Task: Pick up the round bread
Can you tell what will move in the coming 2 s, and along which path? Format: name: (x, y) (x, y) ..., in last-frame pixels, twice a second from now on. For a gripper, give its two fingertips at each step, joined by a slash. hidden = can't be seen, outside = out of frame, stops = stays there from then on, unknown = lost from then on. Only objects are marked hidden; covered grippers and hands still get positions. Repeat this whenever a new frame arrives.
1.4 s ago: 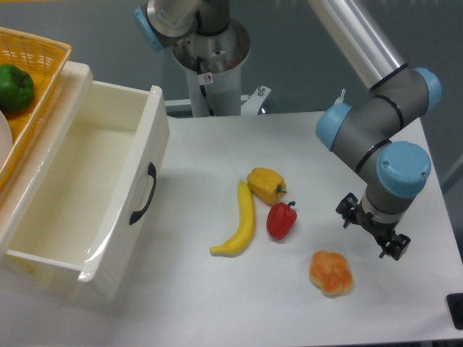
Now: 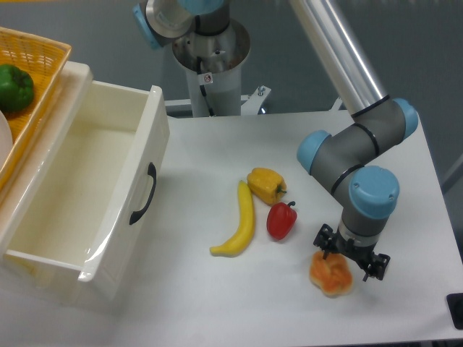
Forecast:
round orange bread roll: (331, 273) (331, 273) (330, 273) (340, 278) (349, 278)
gripper: (365, 277)/(328, 258) (354, 268)/(318, 249) (343, 269)/(317, 255) (334, 263)/(334, 263) (342, 262)/(342, 262)

